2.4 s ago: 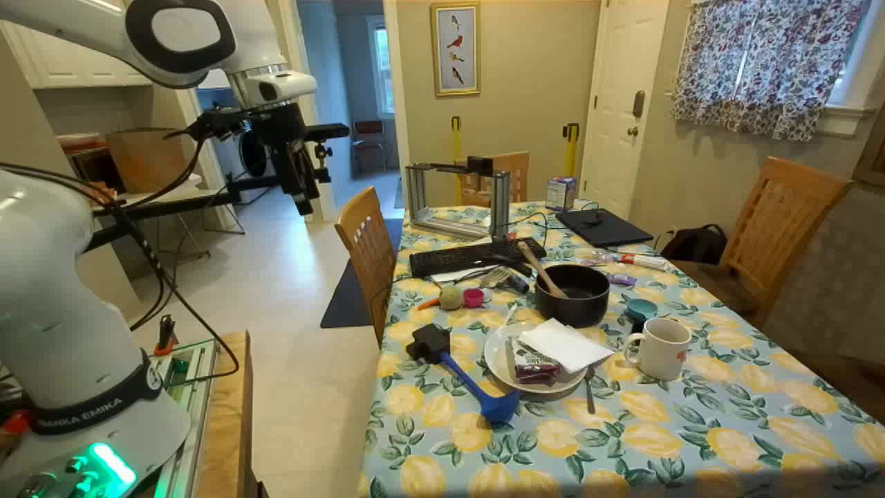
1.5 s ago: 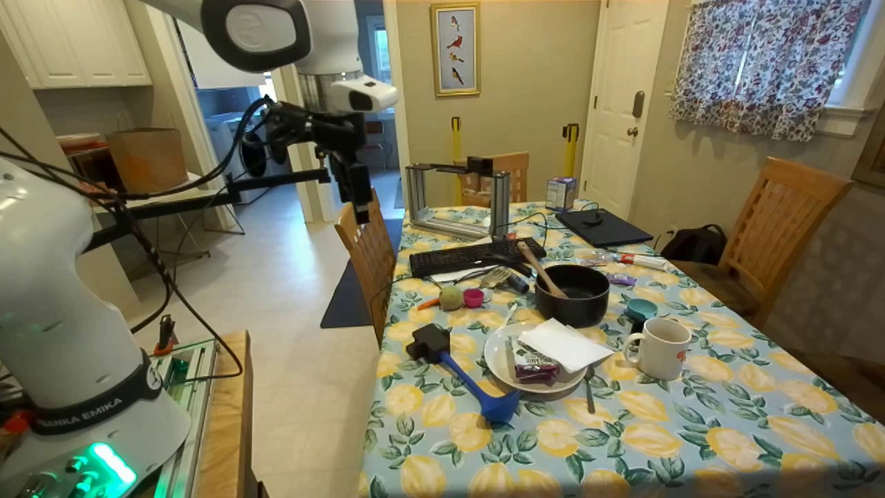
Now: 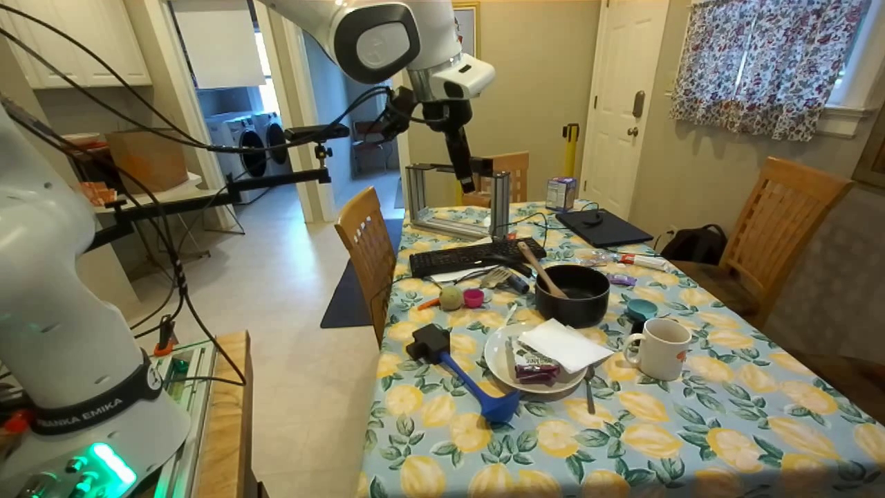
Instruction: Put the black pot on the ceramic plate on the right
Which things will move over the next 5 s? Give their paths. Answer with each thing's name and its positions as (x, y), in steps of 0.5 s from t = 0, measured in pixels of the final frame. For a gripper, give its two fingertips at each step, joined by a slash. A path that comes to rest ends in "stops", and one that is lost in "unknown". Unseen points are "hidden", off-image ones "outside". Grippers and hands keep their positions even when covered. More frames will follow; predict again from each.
gripper: (471, 190)/(466, 167) (509, 200)/(500, 175) (536, 222)/(525, 199) (539, 237)/(530, 215) (535, 244)/(535, 221) (538, 255)/(549, 232) (537, 261)/(551, 238) (532, 261)/(546, 237) (527, 265)/(541, 242) stops

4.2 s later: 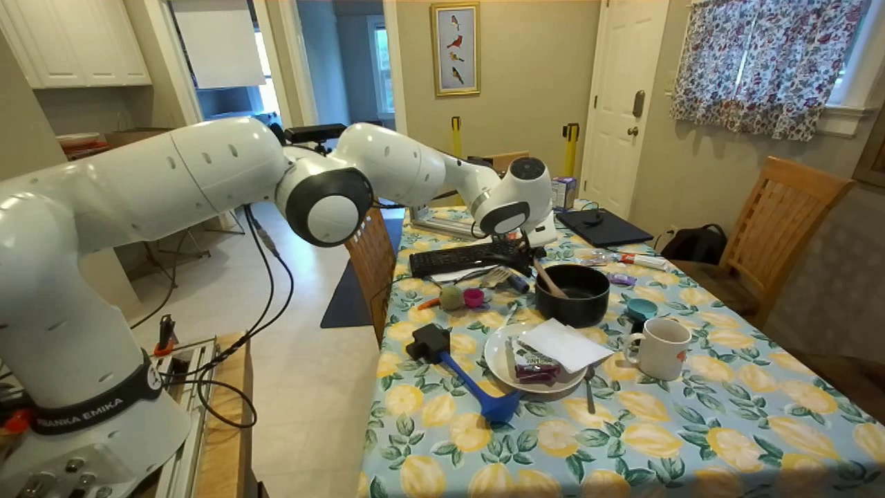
gripper: (531, 264)/(546, 240) (530, 267)/(545, 243) (531, 264)/(541, 248) (533, 258)/(535, 255) (534, 240)/(535, 239) (547, 257)/(553, 250) (531, 263)/(549, 247) (534, 266)/(558, 247) stops

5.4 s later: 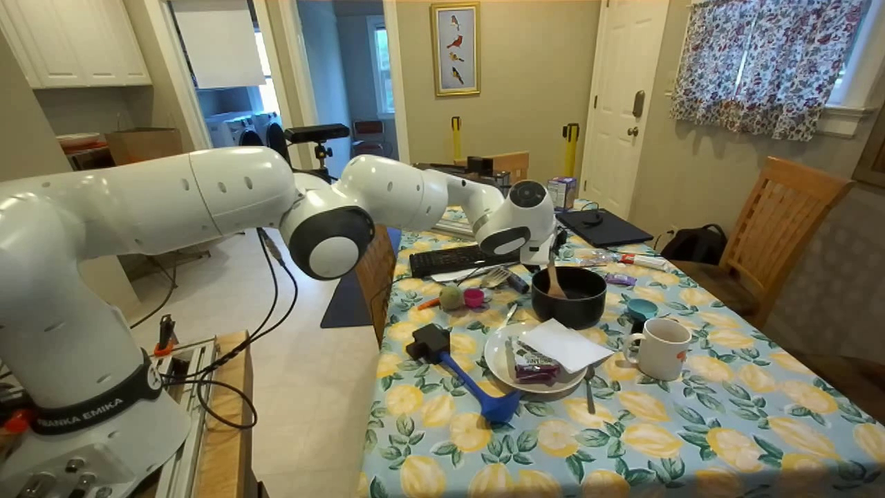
black pot: (568, 296) (568, 296) (568, 296) (568, 296) (568, 296) (568, 296) (568, 296) (568, 296) (563, 292) (556, 288) (552, 284)
gripper: (538, 268)/(556, 254) (551, 258)/(555, 254) (554, 262)/(556, 260) (559, 271)/(577, 261) (534, 271)/(566, 262) (534, 276)/(566, 267) (518, 282)/(549, 275) (524, 296)/(556, 289) (530, 307)/(548, 302) (534, 302)/(536, 302) (521, 294)/(522, 293)

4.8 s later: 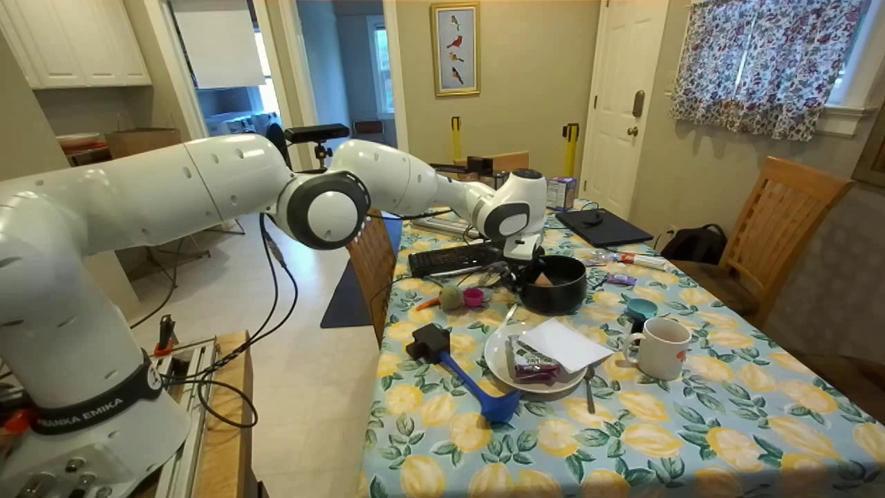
black pot: (552, 285) (552, 282) (549, 280) (531, 271) (514, 264) (505, 276) (512, 301) (497, 285) (499, 285) (513, 296) (529, 311)
wooden spoon: (541, 264) (542, 264) (538, 262) (521, 253) (505, 245) (499, 255) (506, 274) (489, 262) (491, 262) (506, 272) (525, 286)
gripper: (523, 296)/(524, 295) (521, 291)/(522, 291) (518, 292)/(520, 291) (502, 277)/(503, 277) (480, 271)/(481, 270) (468, 280)/(469, 280) (470, 309)/(472, 309) (458, 291)/(460, 291) (454, 289)/(456, 288) (473, 300)/(474, 300) (486, 309)/(487, 309)

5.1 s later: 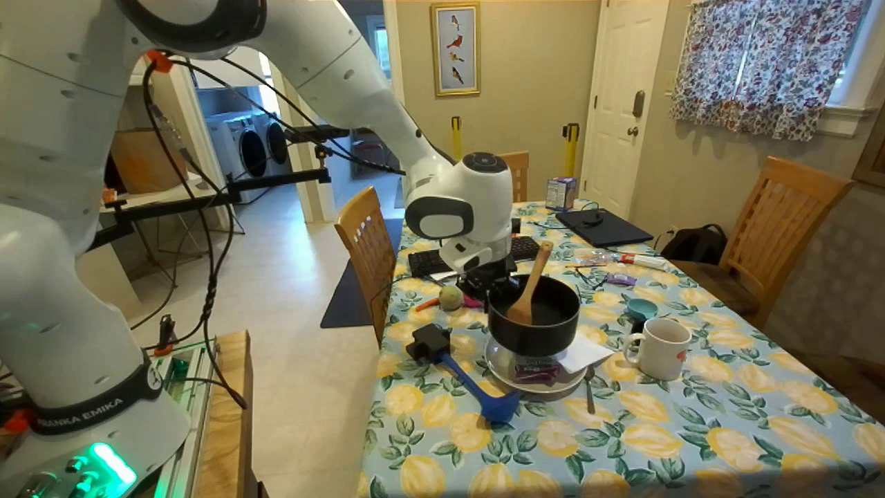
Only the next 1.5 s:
gripper: (488, 311)/(490, 311) (493, 324)/(495, 324) (498, 319)/(508, 320) (493, 303)/(524, 305)

